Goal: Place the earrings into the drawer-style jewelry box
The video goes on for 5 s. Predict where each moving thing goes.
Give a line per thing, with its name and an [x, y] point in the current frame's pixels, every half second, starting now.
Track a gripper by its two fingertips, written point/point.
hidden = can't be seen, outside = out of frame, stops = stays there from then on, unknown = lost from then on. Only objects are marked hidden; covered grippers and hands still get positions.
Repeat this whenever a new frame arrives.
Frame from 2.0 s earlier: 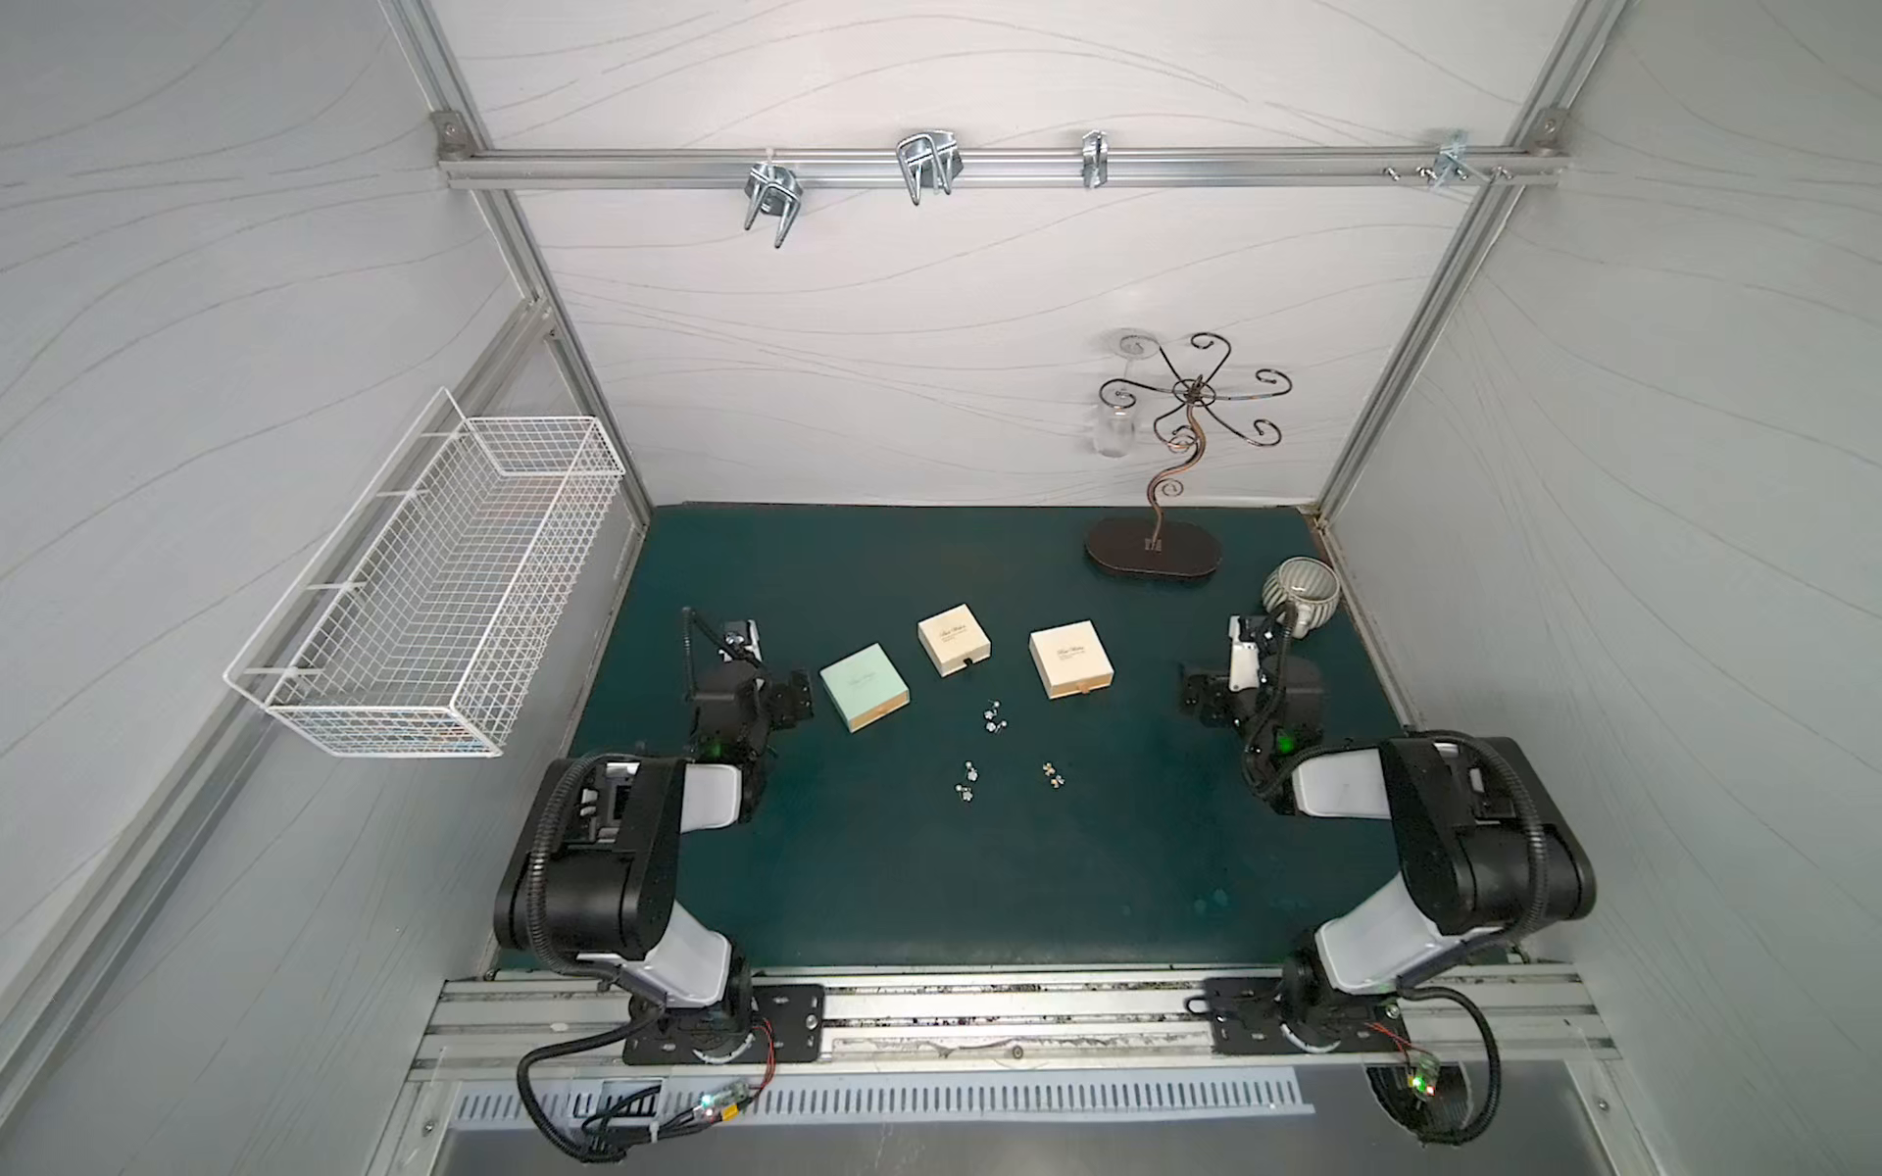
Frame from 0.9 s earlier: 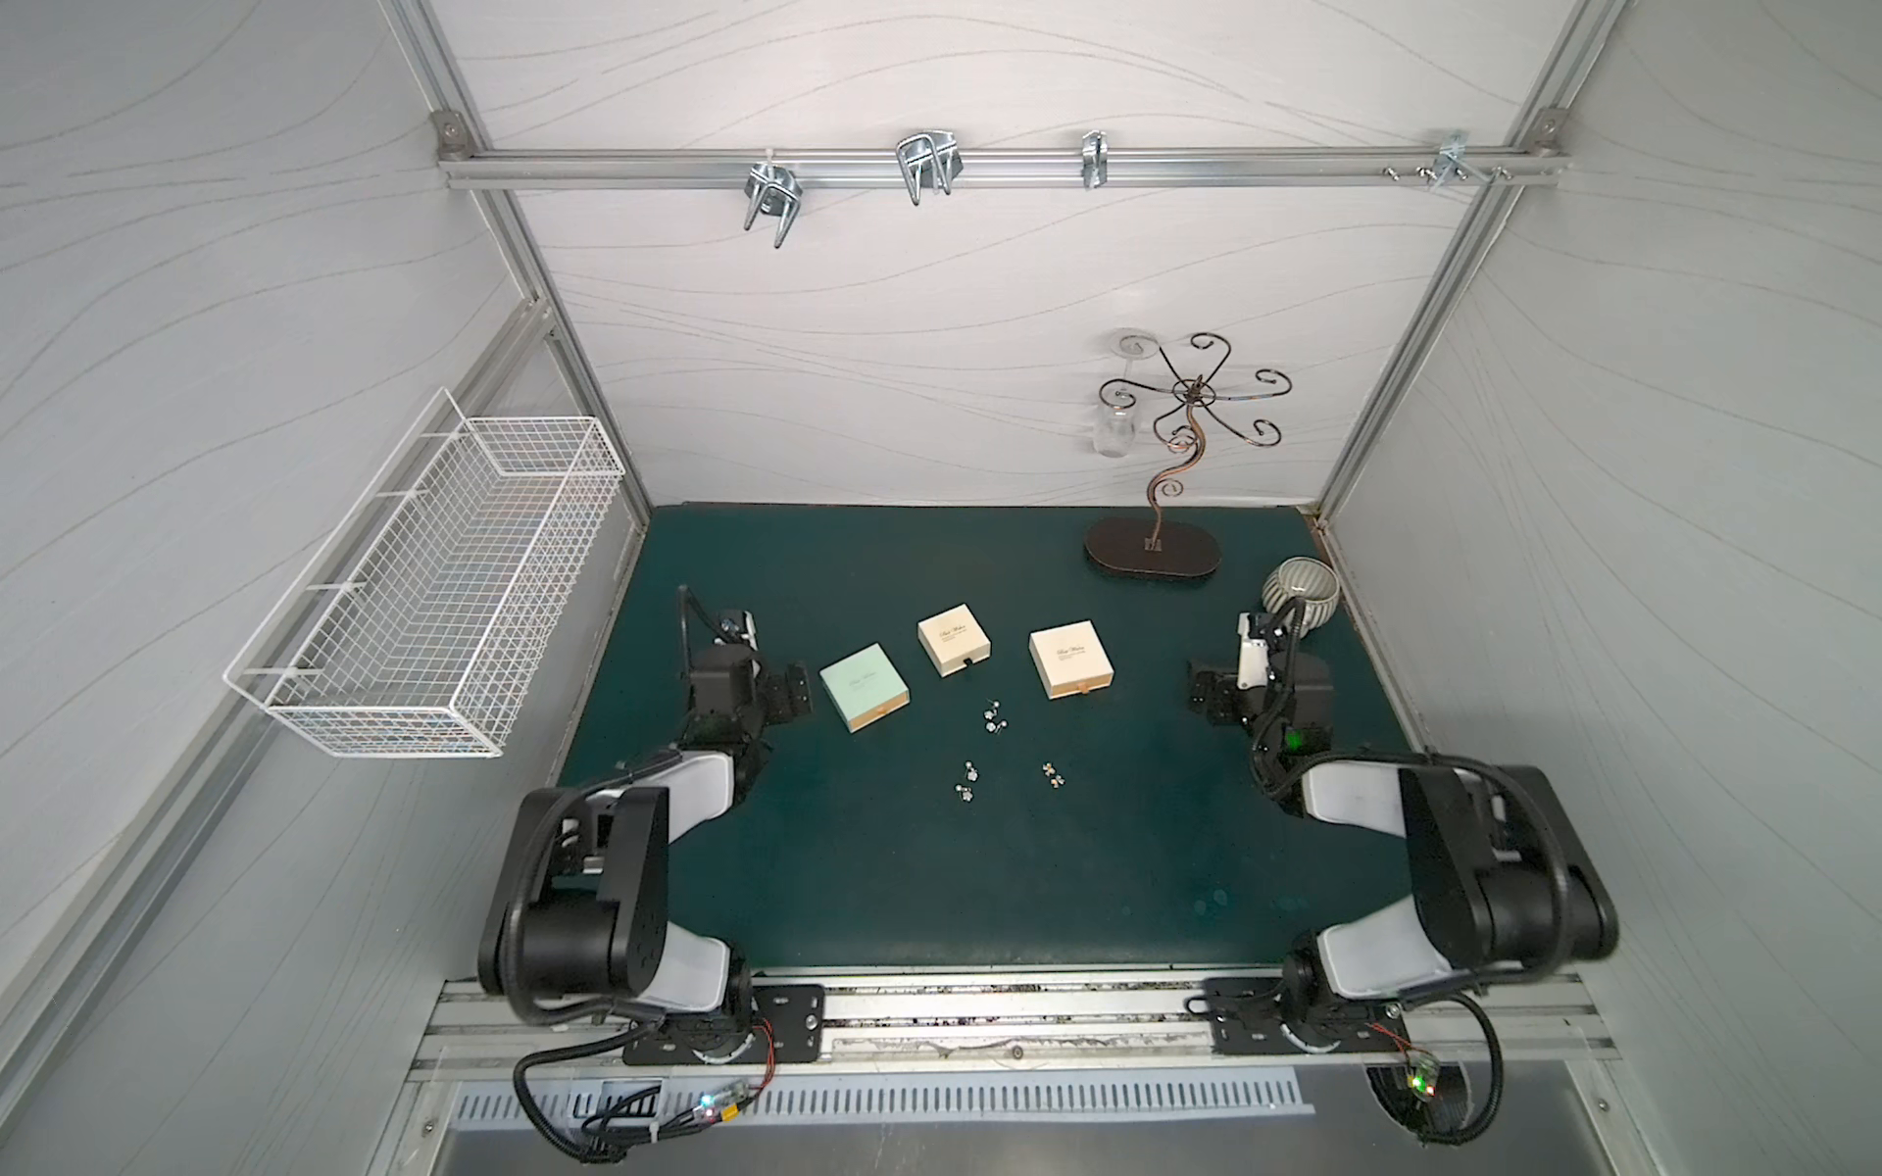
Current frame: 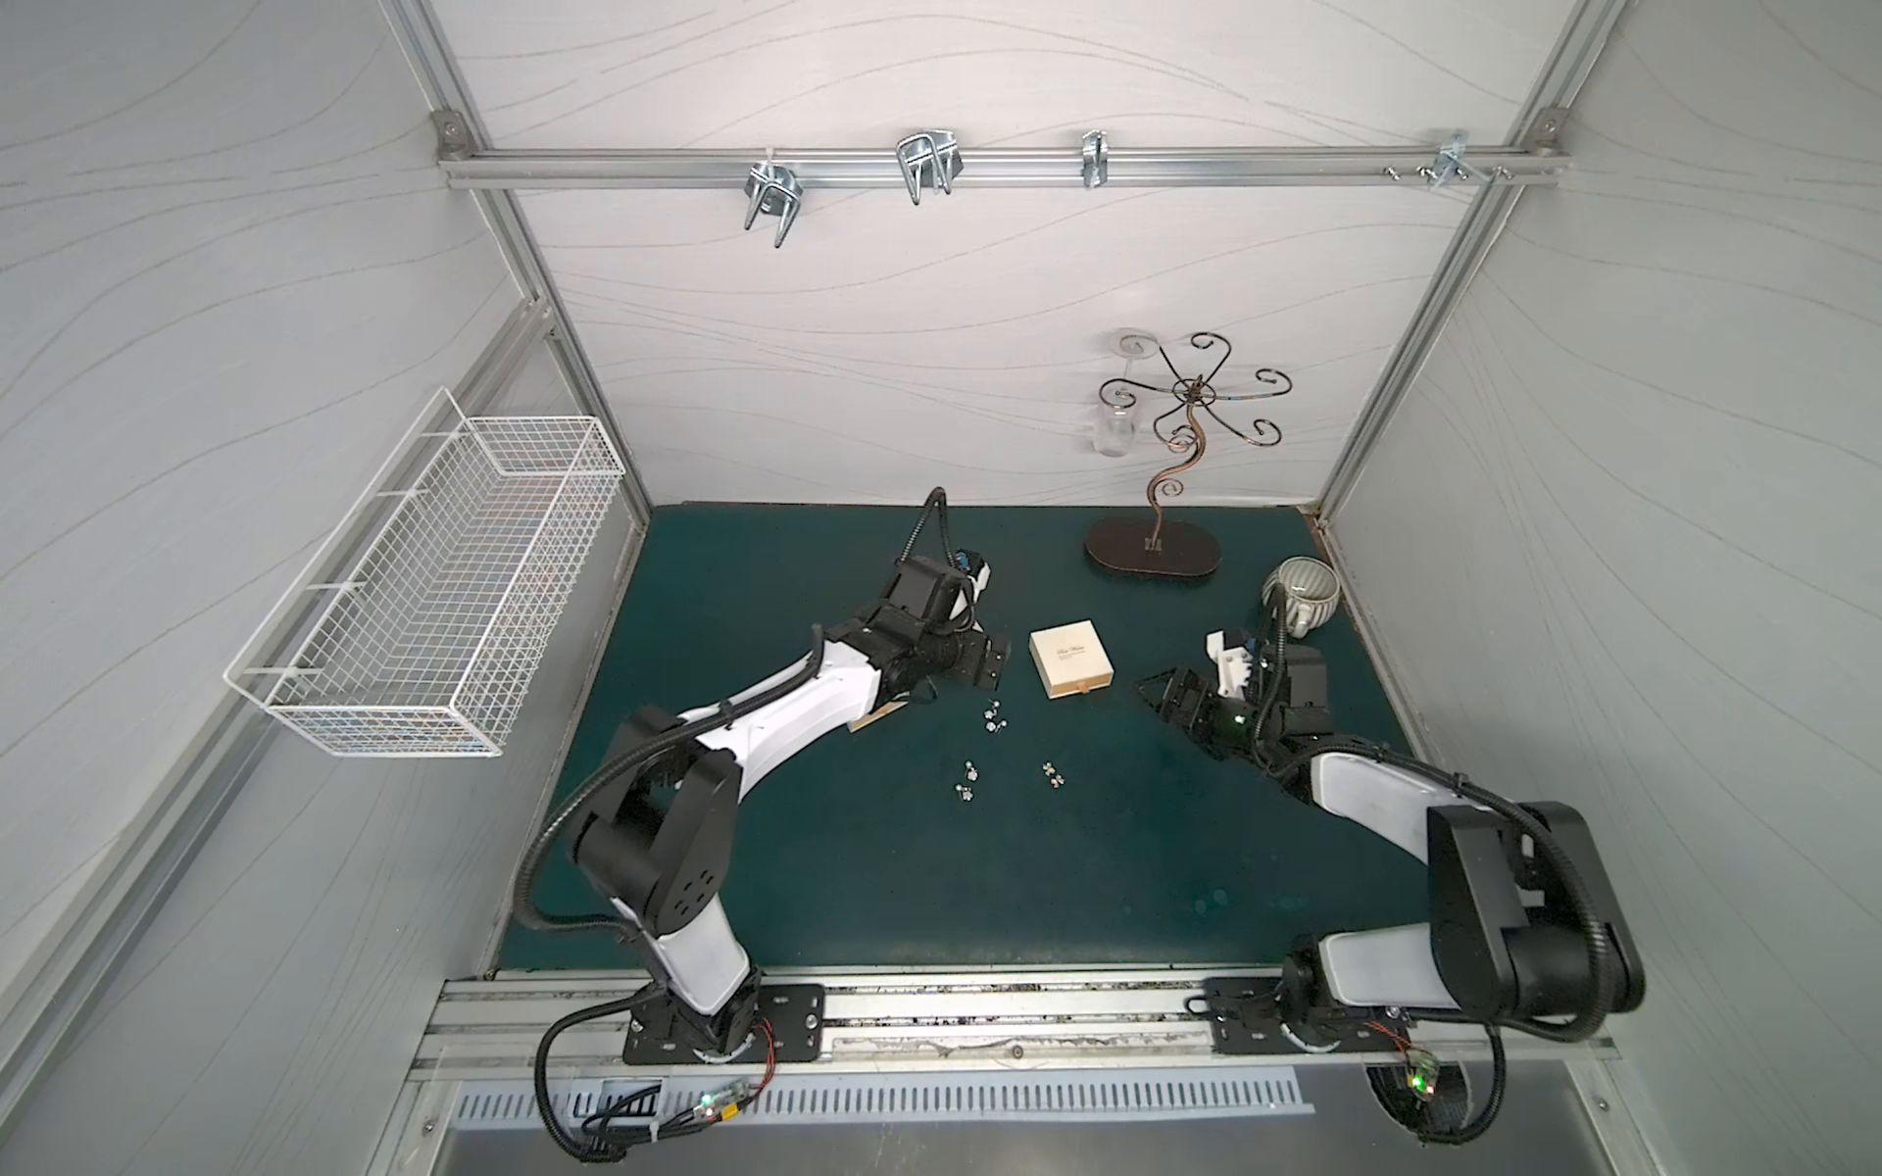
left gripper: [1000, 682]/[1006, 647] [1041, 665]/[1052, 629] [1077, 670]/[1091, 632] stops
right gripper: [1150, 706]/[1141, 682] [1125, 720]/[1114, 697] [1115, 720]/[1106, 697] [1108, 718]/[1099, 695] [1104, 712]/[1096, 690] [1095, 701]/[1088, 682] [1089, 692]/[1083, 679] [1086, 689]/[1082, 681] [1085, 690]/[1082, 684] stops

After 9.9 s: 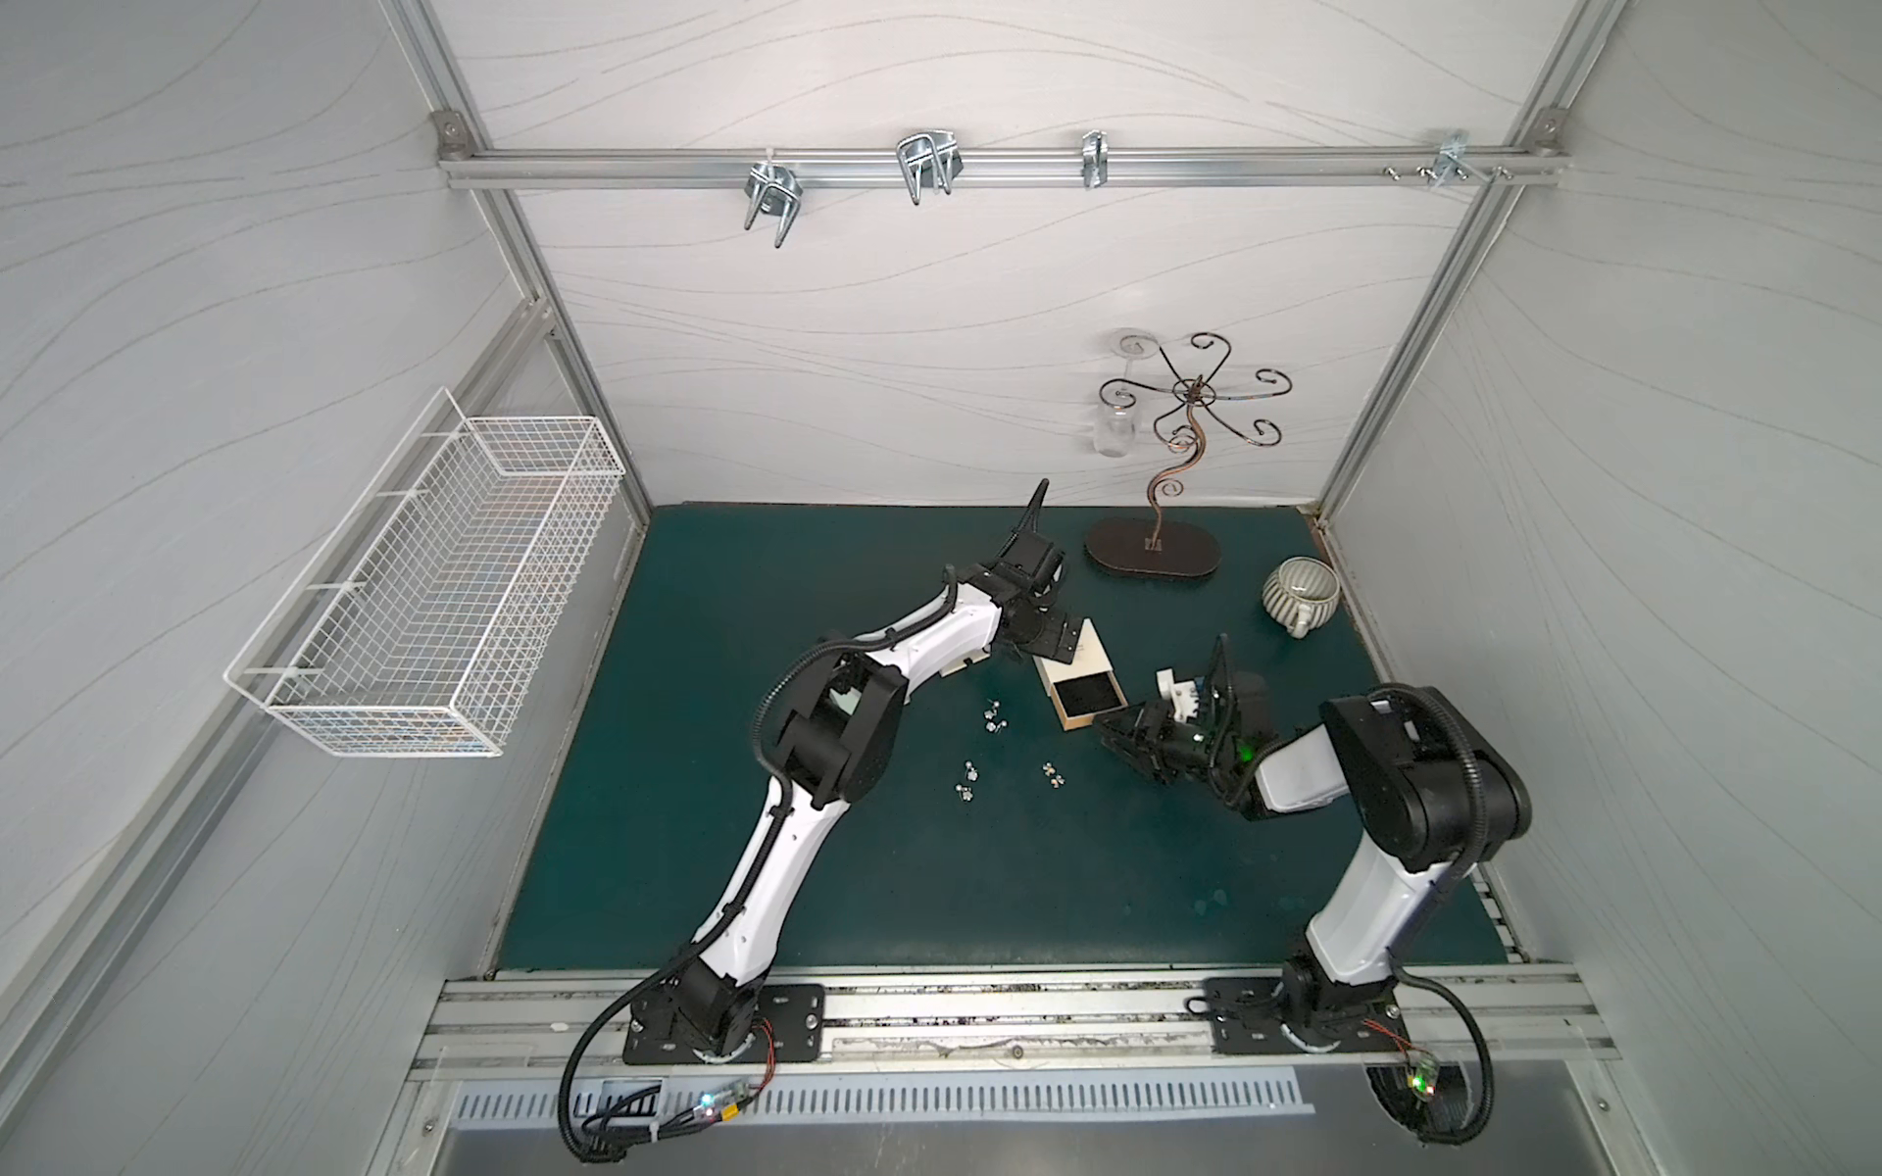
left gripper: [1067, 661]/[1079, 623] [1057, 655]/[1069, 617] [1028, 691]/[1039, 653] [967, 777]/[973, 736] [962, 794]/[965, 756] stops
right gripper: [1106, 735]/[1100, 720] [1127, 733]/[1119, 714] [1140, 739]/[1131, 719] [1086, 762]/[1077, 745] [1058, 776]/[1050, 759] [1054, 780]/[1046, 767] [1053, 782]/[1044, 772] [1051, 782]/[1046, 775] [1050, 781]/[1047, 775] [1051, 776]/[1048, 770] [1067, 735]/[1064, 729]

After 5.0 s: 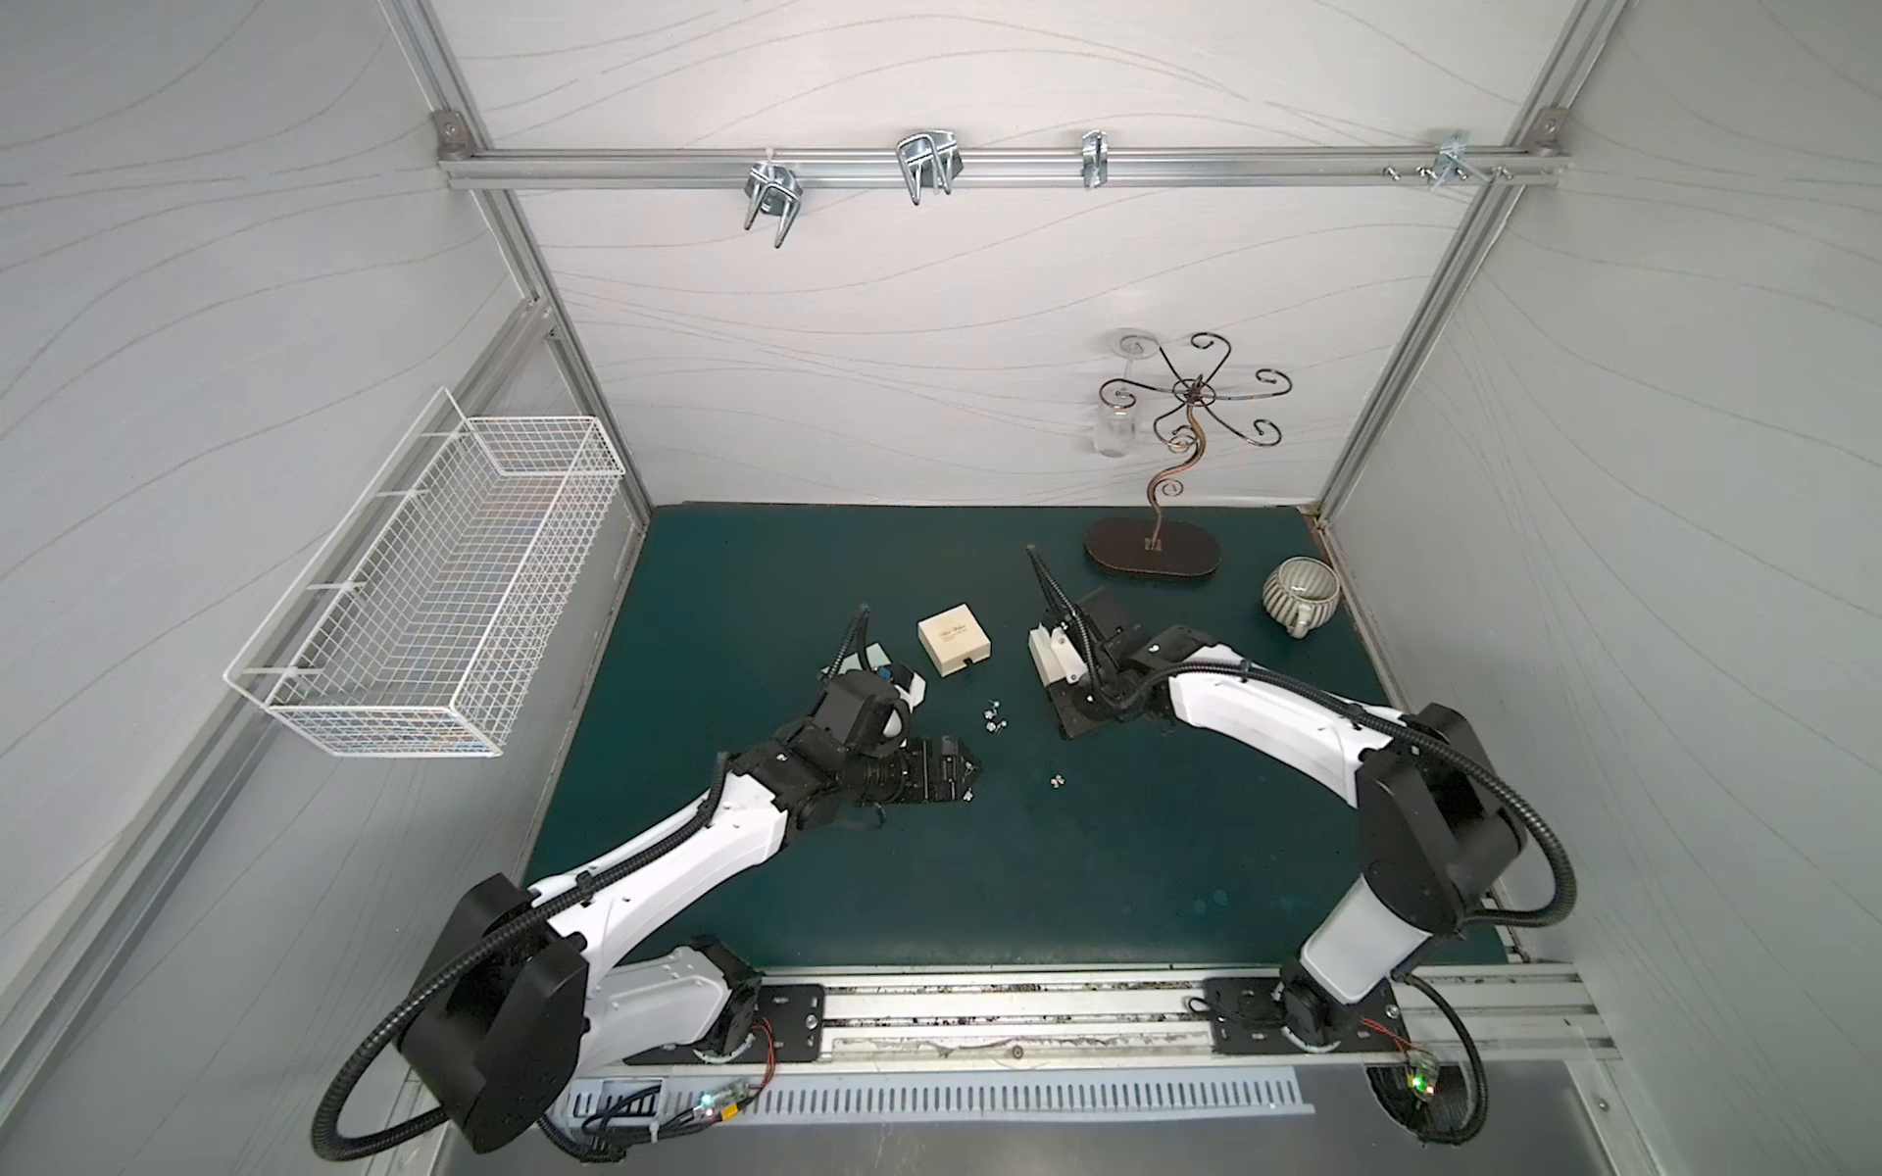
right gripper: [1067, 735]/[1064, 729] [1076, 706]/[1073, 700] [1073, 709]/[1070, 703] [1073, 726]/[1068, 719] [1073, 743]/[1065, 735] [1068, 771]/[1059, 762] [1064, 790]/[1056, 781] [1063, 796]/[1057, 789] [1062, 797]/[1059, 791] [1066, 783]/[1063, 777] [1093, 716]/[1090, 710]

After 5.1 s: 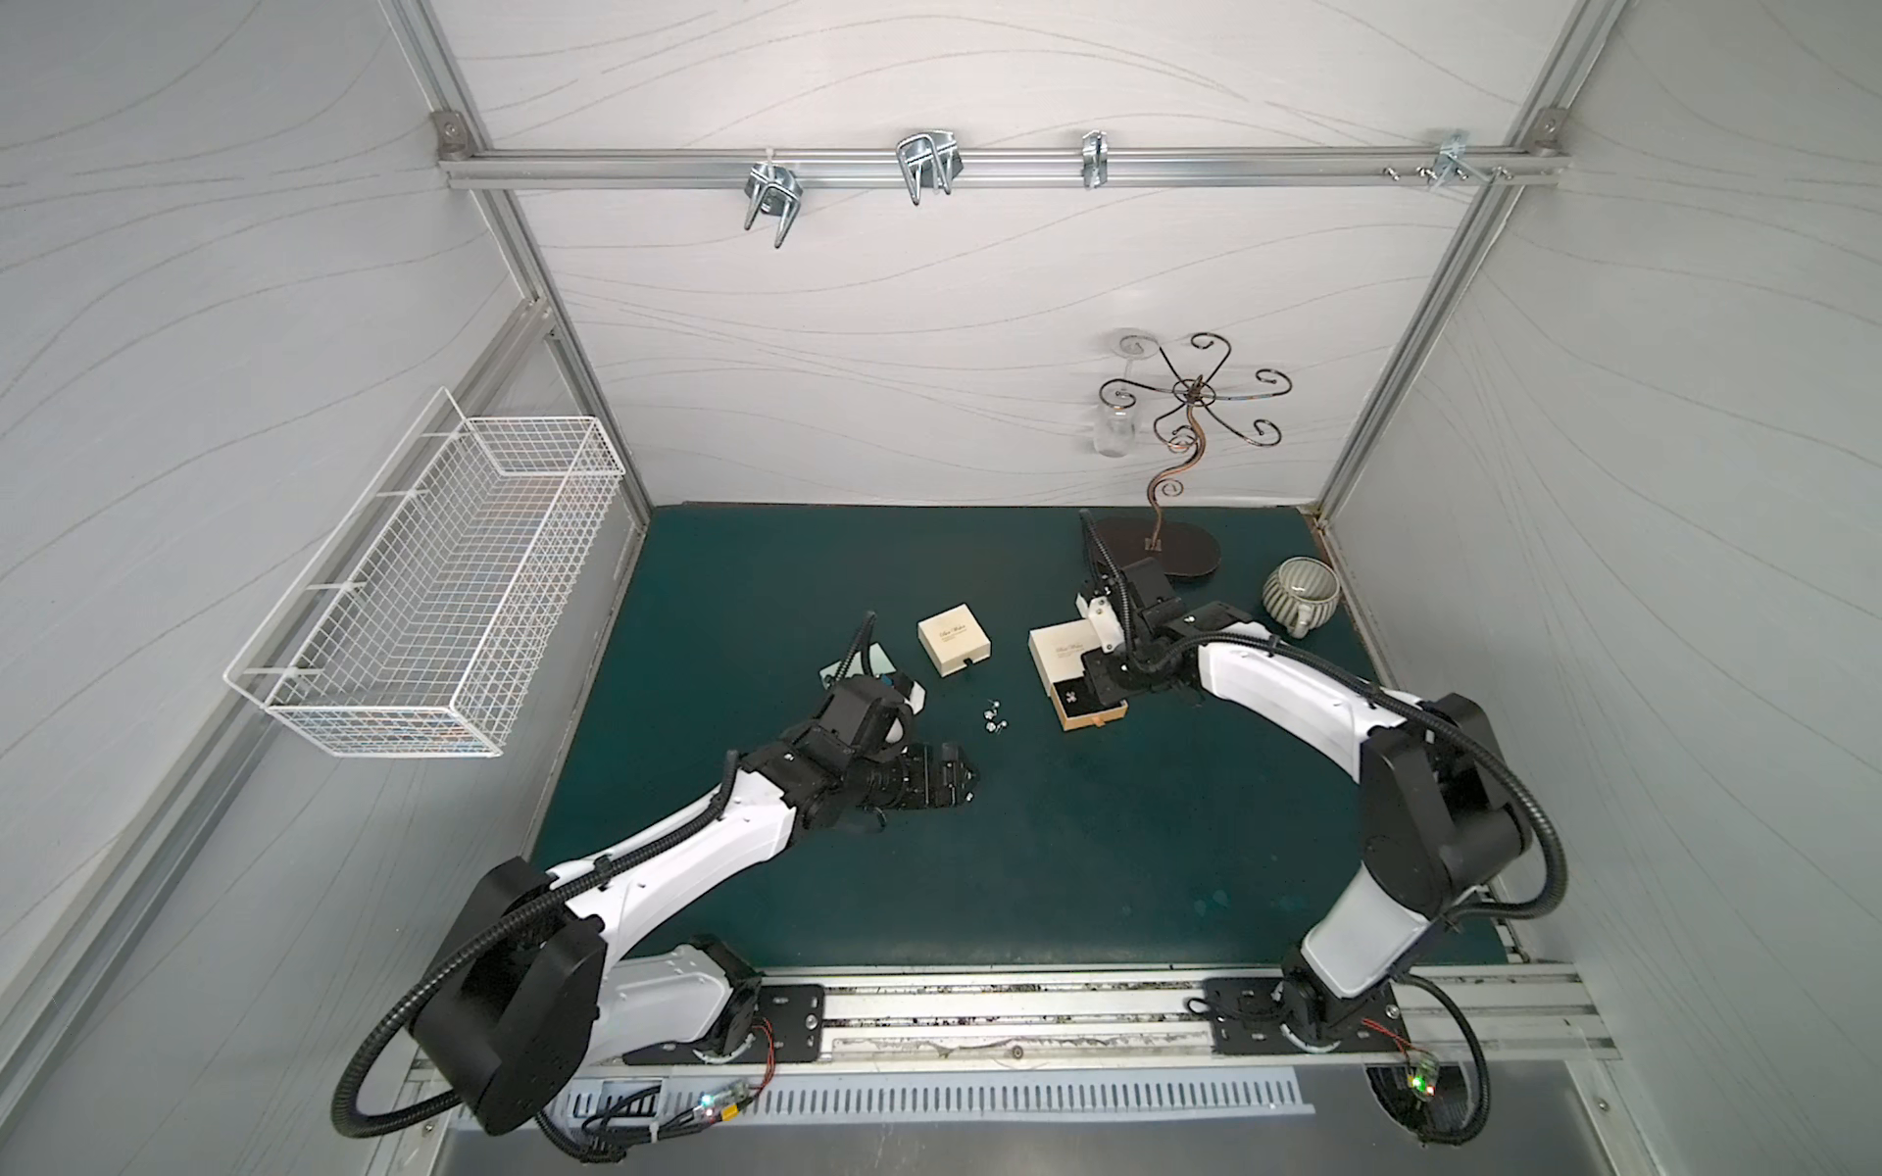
left gripper: [968, 800]/[970, 761] [968, 800]/[970, 761] [968, 800]/[970, 761] [968, 800]/[970, 761] [972, 788]/[975, 750] [1012, 717]/[1019, 679] [1051, 664]/[1060, 631] [1070, 642]/[1078, 612] [1086, 631]/[1094, 605] stops
right gripper: [1100, 700]/[1097, 694] [1097, 702]/[1094, 696] [1104, 700]/[1096, 692] [1110, 690]/[1101, 681] [1126, 702]/[1117, 691] [1138, 747]/[1131, 726] [1135, 774]/[1127, 747] [1128, 776]/[1121, 749] [1120, 772]/[1114, 746] stops

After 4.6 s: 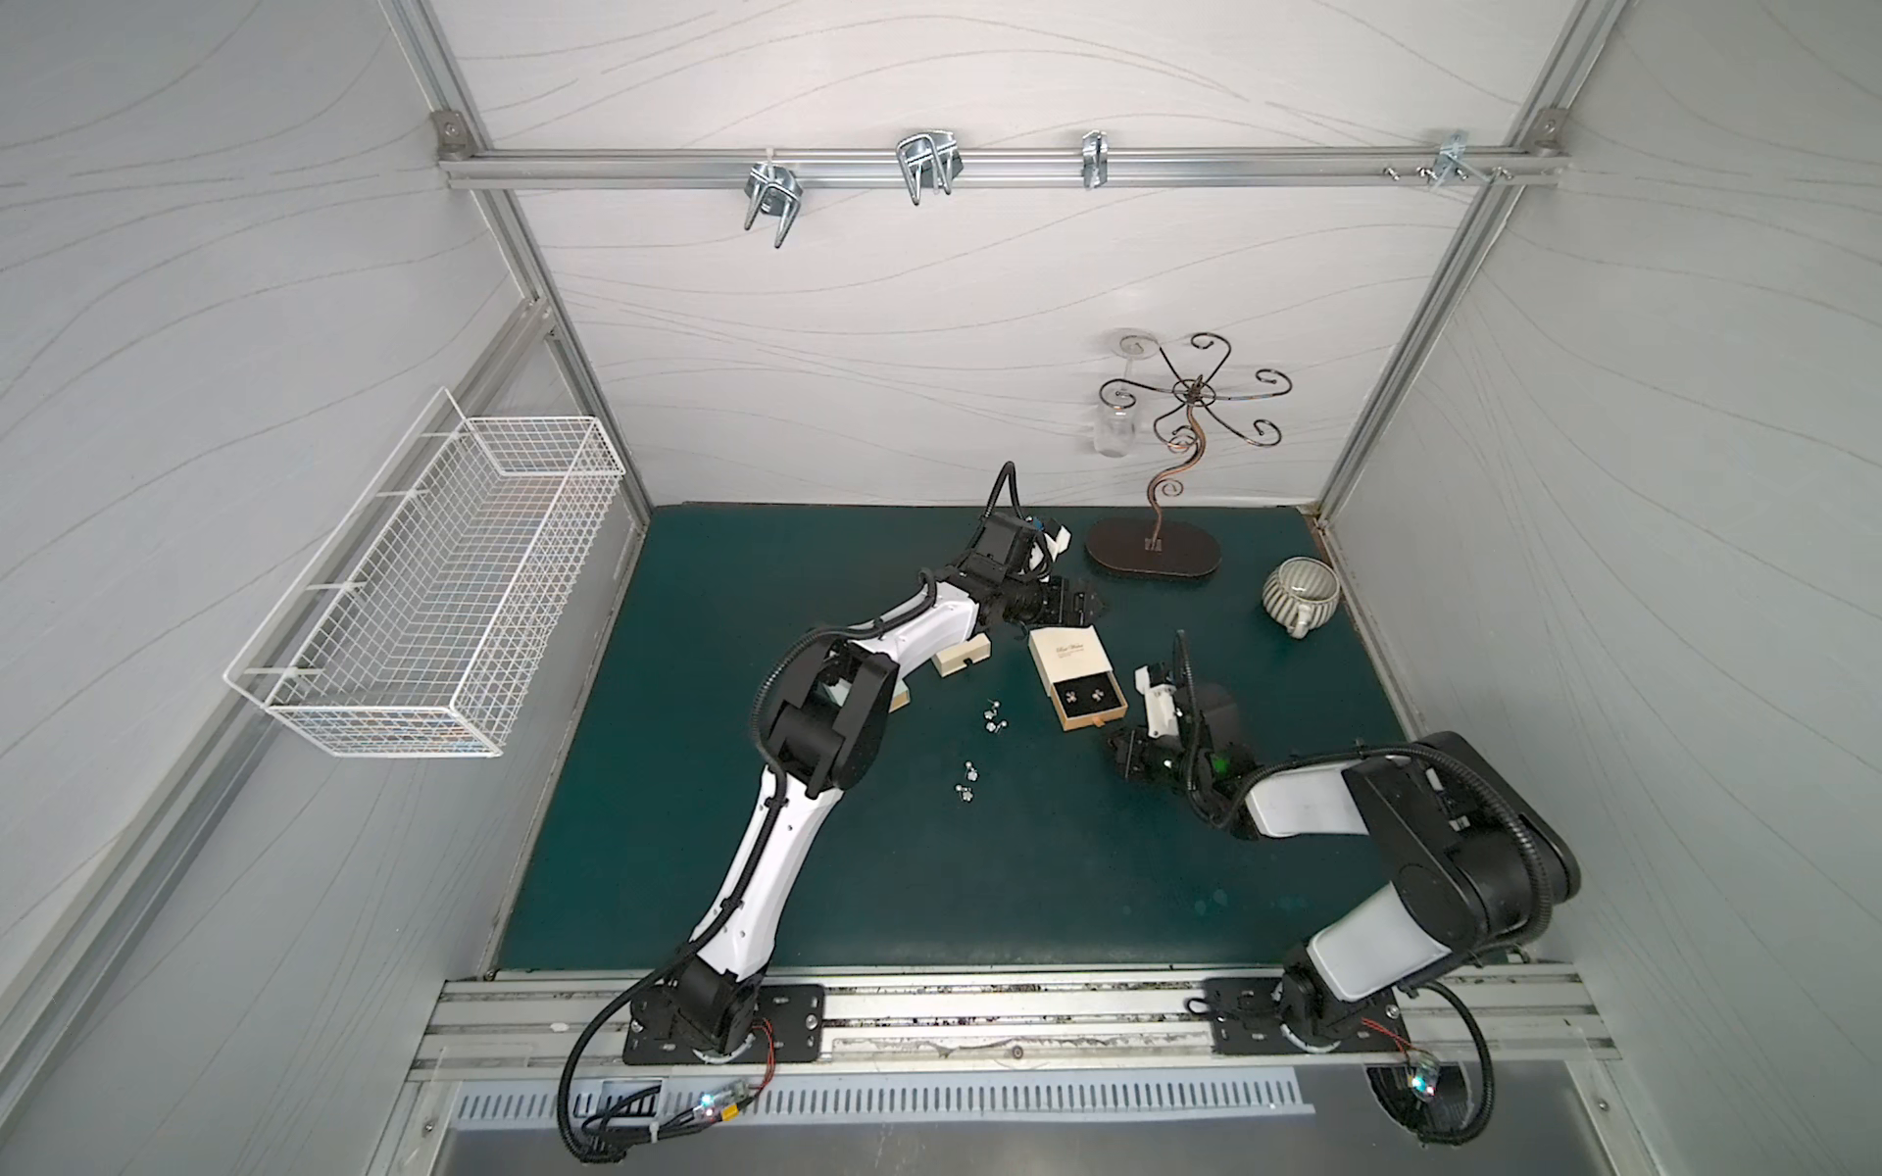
left gripper: [1088, 626]/[1097, 603] [1090, 630]/[1099, 605] [1091, 634]/[1100, 607] [1091, 635]/[1100, 609] [1091, 635]/[1100, 609] [1080, 624]/[1088, 597] [1062, 606]/[1068, 577] [988, 596]/[994, 562] [960, 607]/[968, 572] [946, 623]/[959, 589] [938, 633]/[953, 600]
right gripper: [1118, 764]/[1112, 738] [1118, 759]/[1112, 732] [1115, 750]/[1109, 723] [1106, 735]/[1100, 709] [1099, 722]/[1093, 696] [1097, 720]/[1090, 694] [1097, 725]/[1088, 699] [1066, 681]/[1053, 657] [1030, 669]/[1018, 649] [995, 668]/[987, 651] [974, 667]/[968, 654]

